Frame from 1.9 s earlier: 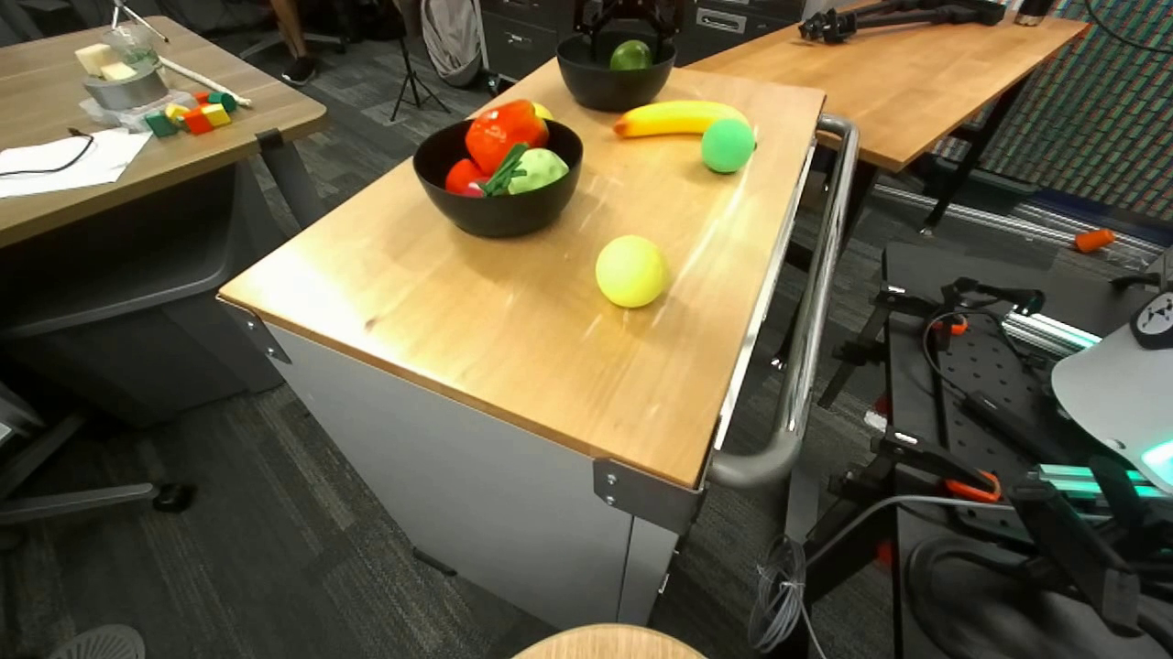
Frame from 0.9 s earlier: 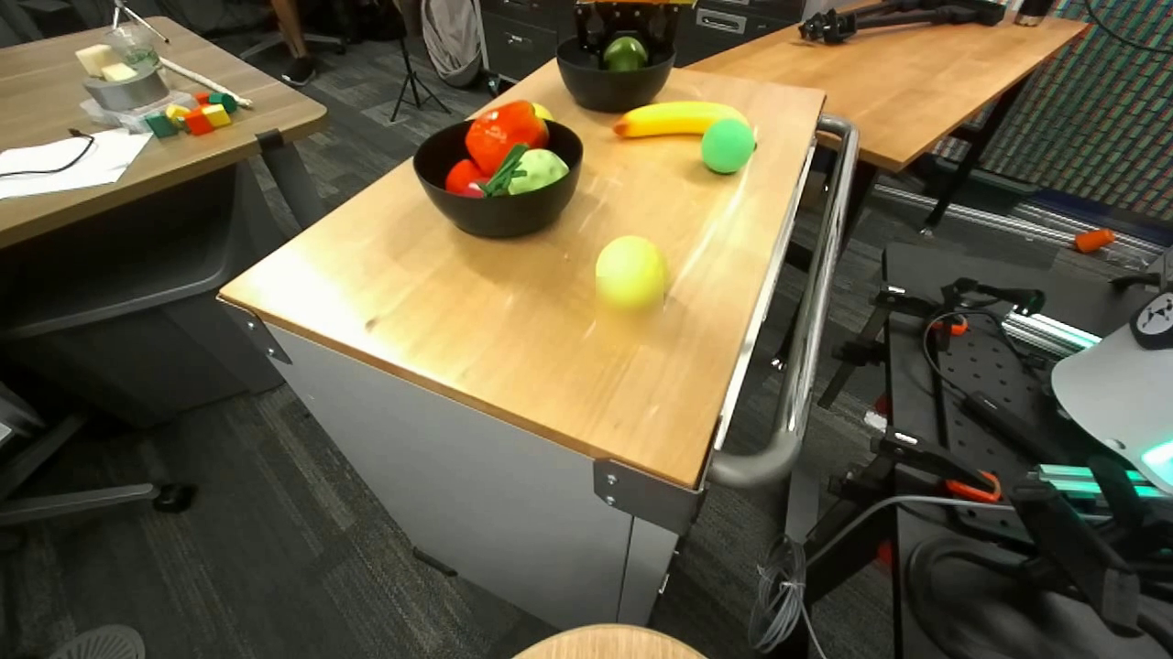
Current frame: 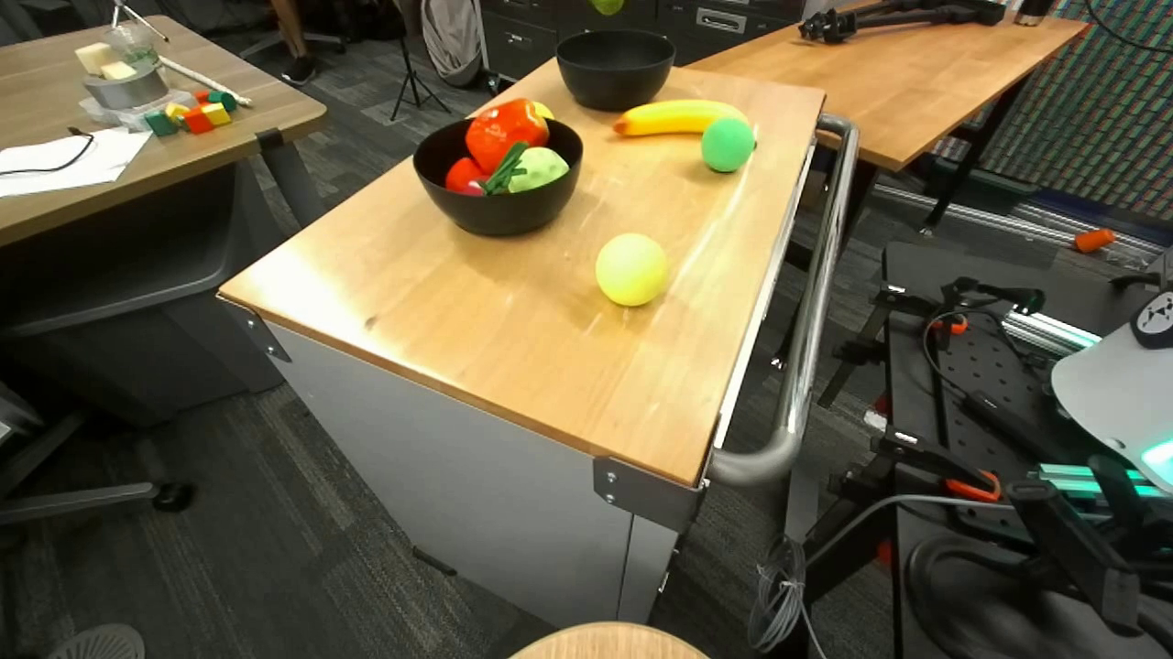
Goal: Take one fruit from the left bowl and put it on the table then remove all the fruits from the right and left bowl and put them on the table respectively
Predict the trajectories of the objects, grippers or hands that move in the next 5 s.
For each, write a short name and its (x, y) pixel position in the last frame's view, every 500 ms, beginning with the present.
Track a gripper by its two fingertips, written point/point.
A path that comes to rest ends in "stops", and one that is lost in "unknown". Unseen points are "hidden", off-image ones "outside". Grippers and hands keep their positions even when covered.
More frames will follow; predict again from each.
green avocado: (607, 0) (661, 126) (681, 170) (689, 181) (708, 180) (733, 181) (736, 180) (718, 179) (723, 179) stops
large red apple: (506, 137) (506, 137) (506, 137) (506, 137) (506, 137) (506, 137) (508, 136) (513, 135) (518, 135) (515, 131) (496, 105)
gripper: outside (686, 139)/(629, 146) (705, 181)/(650, 189) (693, 117)/(612, 125) (607, 2)/outside (547, 77)/(465, 75) (538, 115)/(462, 123) (550, 113)/(475, 129) (555, 113)/(479, 137) (554, 125)/(487, 148) (530, 94)/(458, 113)

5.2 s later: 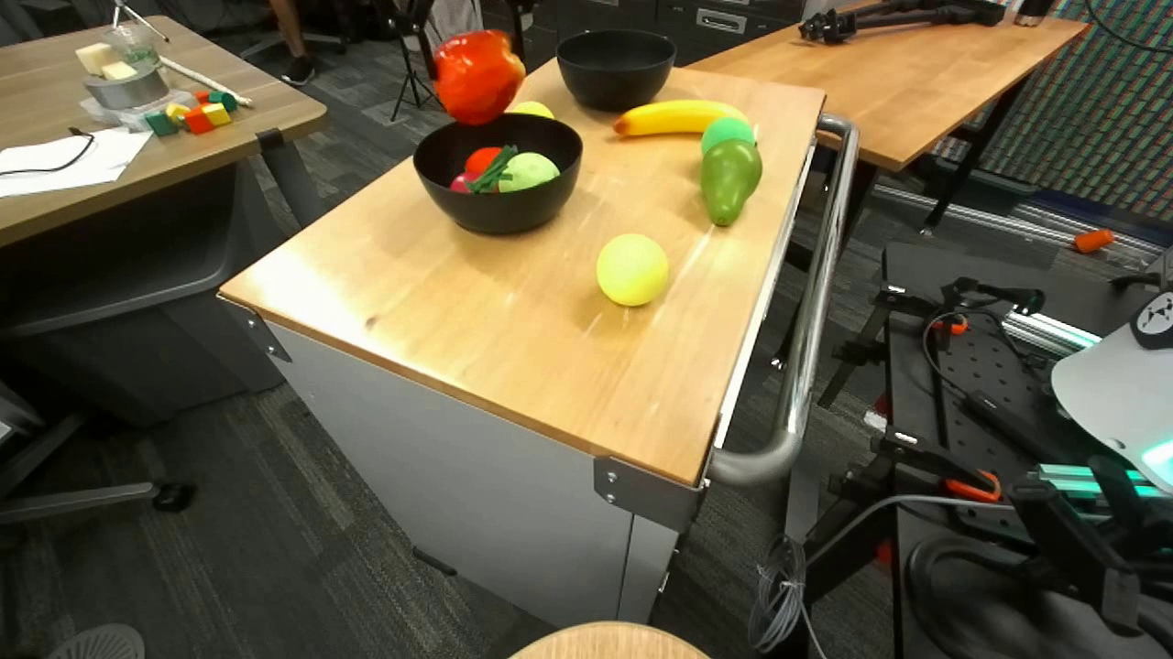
large red apple: (478, 77) (477, 0) (570, 5) (576, 104) (555, 222) (527, 290) (535, 307) (628, 330) stops
gripper: (515, 58)/(438, 76) outside outside (621, 85)/(531, 99) (598, 206)/(512, 239) (565, 271)/(487, 311) (519, 224)/(415, 266) (507, 55)/(391, 65) (560, 49)/(460, 54) (568, 108)/(471, 113) (571, 131)/(477, 139)

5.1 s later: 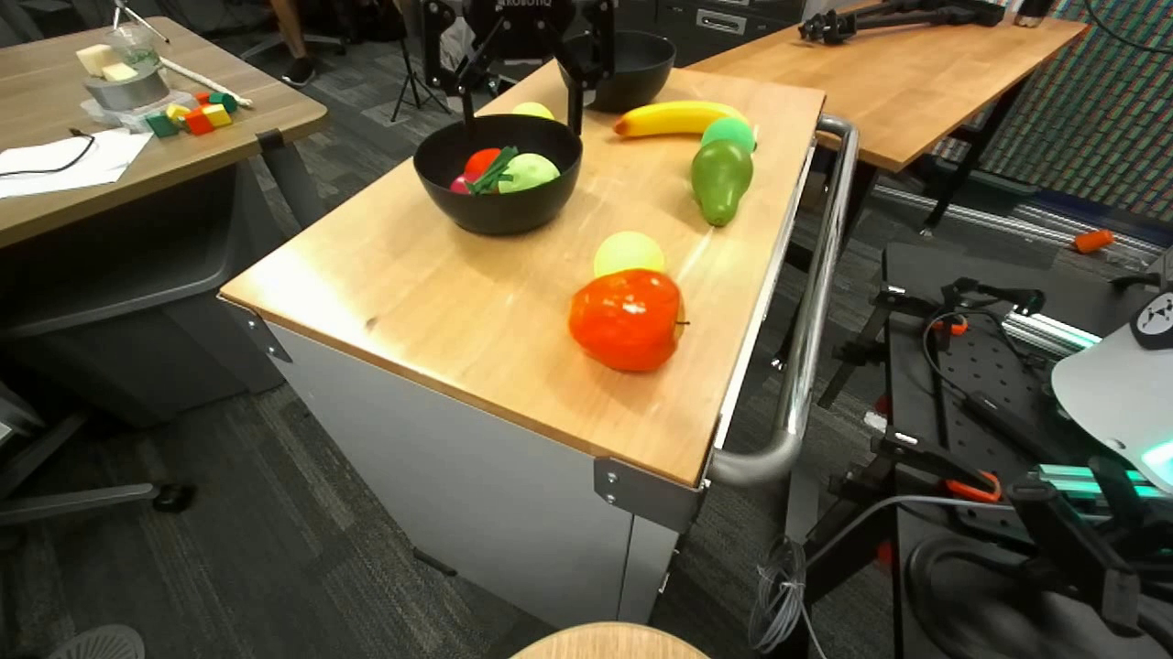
gripper: (571, 133)/(477, 141) (553, 168)/(482, 174) (517, 186)/(501, 187) (489, 126)/(481, 126) outside outside (550, 50)/(454, 51) (550, 68)/(457, 71) (530, 104)/(443, 107) (486, 145)/(451, 145) (463, 147)/(458, 146)

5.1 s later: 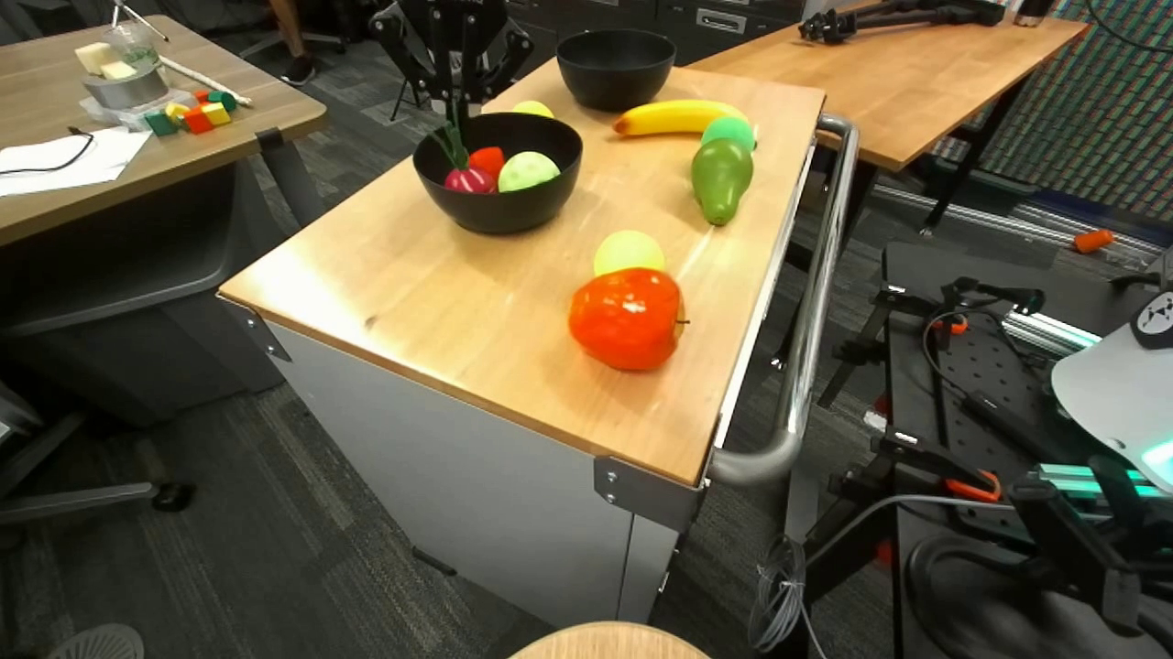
purple radish with green leaves: (466, 168) (459, 84) (531, 64) (610, 48) (674, 40) (684, 57) (678, 87) (658, 138) stops
gripper: (463, 145)/(457, 145) (456, 47)/(450, 46) outside outside outside (700, 14)/(695, 13) (685, 53)/(681, 53) (678, 99)/(651, 98) outside outside outside

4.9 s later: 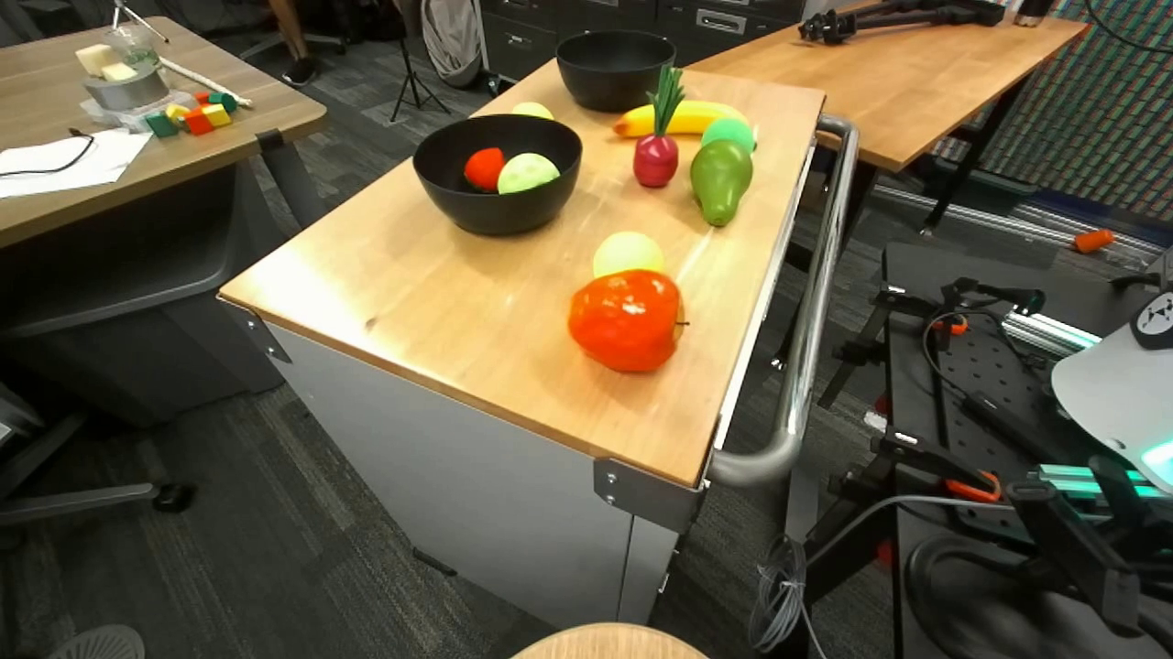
small red strawberry: (486, 168) (486, 168) (486, 168) (486, 168) (487, 168) (495, 164) (521, 106) (574, 11) (613, 71) (597, 147) (609, 153)
gripper: outside (593, 13)/(513, 12) (539, 114)/(473, 132) (533, 152)/(477, 182) (510, 150)/(460, 177) (507, 173)/(478, 189) (535, 116)/(505, 134) outside/(559, 4) (634, 85)/(598, 91) (639, 81)/(569, 91) (583, 32)/(501, 35)

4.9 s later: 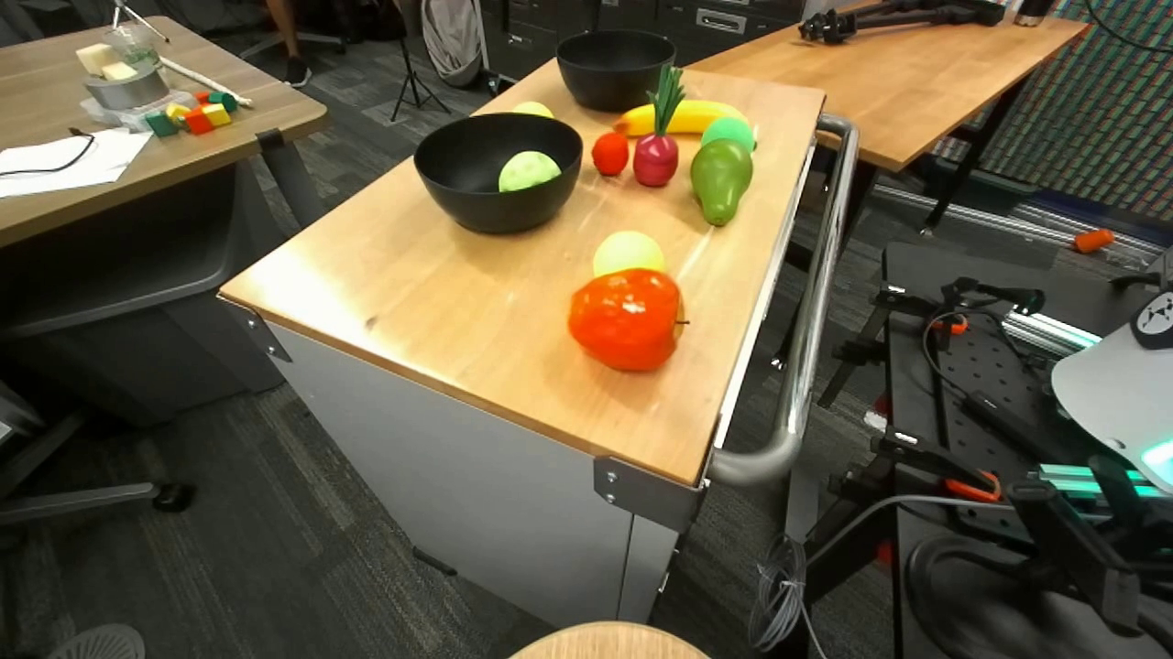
pale green round fruit: (528, 181) (528, 181) (528, 181) (524, 179) (515, 181) (513, 181) (511, 181) (509, 177) (446, 104) (336, 15) (332, 100)
gripper: (586, 32)/(506, 35) (582, 66)/(504, 75) (581, 126)/(510, 148) (578, 149)/(518, 185) (565, 147)/(519, 194) (528, 124)/(491, 179) (538, 146)/(506, 202) (529, 167)/(507, 206) (476, 128)/(461, 147) outside (335, 101)/(323, 110)

